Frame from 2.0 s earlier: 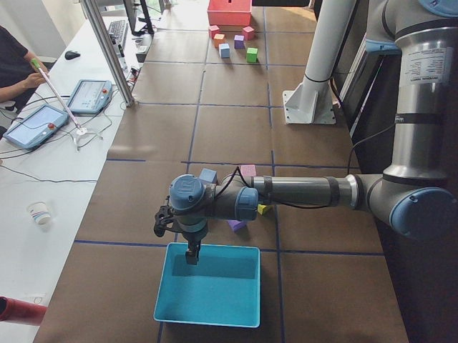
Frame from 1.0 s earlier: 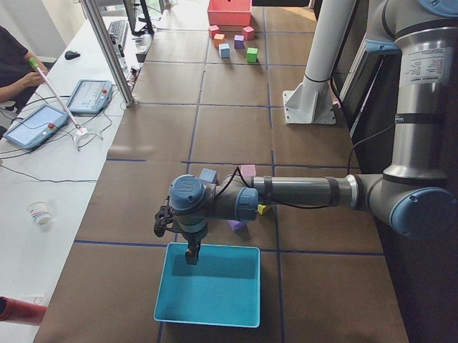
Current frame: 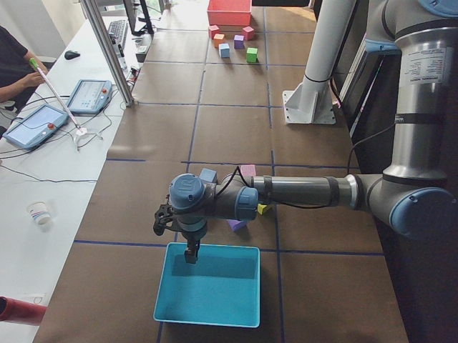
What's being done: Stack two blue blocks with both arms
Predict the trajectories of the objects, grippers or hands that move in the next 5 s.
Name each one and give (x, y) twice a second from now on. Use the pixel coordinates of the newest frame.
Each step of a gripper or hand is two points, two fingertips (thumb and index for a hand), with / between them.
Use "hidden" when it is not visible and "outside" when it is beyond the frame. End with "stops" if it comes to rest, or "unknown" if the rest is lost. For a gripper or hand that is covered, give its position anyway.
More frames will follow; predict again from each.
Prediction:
light blue block: (224, 51) (224, 51) (224, 51) (224, 51) (224, 51) (224, 50) (224, 50) (223, 49) (221, 64) (218, 78) (217, 92)
robot's right gripper: outside (213, 9)/(212, 4) (212, 27)/(212, 21) (218, 42)/(217, 35) (222, 48)/(221, 41) (224, 51)/(223, 44) (225, 54)/(224, 47) (224, 51)/(223, 47) (219, 54)/(218, 49) (219, 77)/(219, 71) (218, 98)/(219, 92)

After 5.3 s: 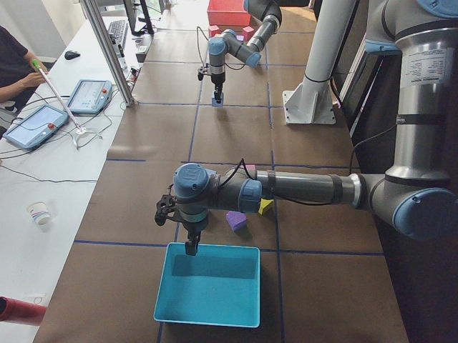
light blue block: (208, 179) (208, 179) hidden hidden (208, 179) (208, 179) (208, 179) (208, 179) (209, 179) (208, 155) (206, 128)
robot's left gripper: (195, 251)/(201, 225) (195, 251)/(201, 225) (194, 249)/(201, 224) (189, 227)/(198, 204) (190, 188)/(200, 169) (194, 170)/(203, 153) (197, 179)/(205, 163) (202, 183)/(210, 168) (207, 185)/(214, 170) (208, 177)/(212, 168) (205, 137)/(208, 130)
robot's right gripper: (218, 103)/(219, 97) (220, 105)/(221, 99) (219, 105)/(220, 95) (211, 91)/(214, 81) (209, 63)/(211, 54) (206, 39)/(206, 30) (205, 24)/(204, 16) (205, 19)/(204, 11) (205, 16)/(204, 8) (205, 11)/(205, 3) (217, 2)/outside

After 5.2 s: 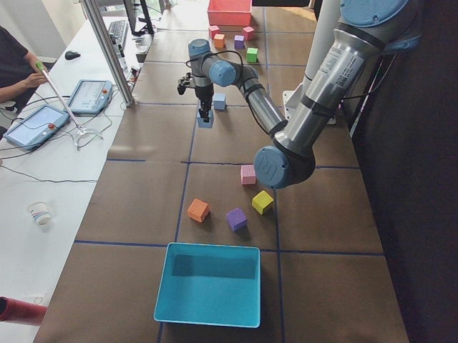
light blue block: (205, 119) (216, 96) (217, 89) (218, 84) (219, 88) (219, 90) stops
robot's left gripper: (207, 122)/(209, 115) (217, 99)/(218, 92) (216, 87)/(217, 81) (219, 86)/(220, 80) (221, 91)/(222, 85) (220, 94)/(221, 88) (220, 95)/(221, 89) (219, 96)/(220, 89) (217, 99)/(219, 87) (217, 88)/(218, 76) (215, 98)/(218, 85)
robot's right gripper: outside outside outside stops

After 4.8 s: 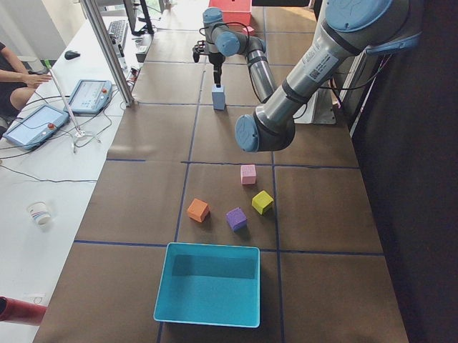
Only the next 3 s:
hand on the left: (47, 76)/(52, 78) outside outside outside outside outside (31, 94)/(29, 100)
robot's left gripper: (218, 88)/(219, 75) (207, 114)/(212, 101) (192, 162)/(199, 144) (193, 221)/(198, 197) (197, 251)/(201, 225) stops

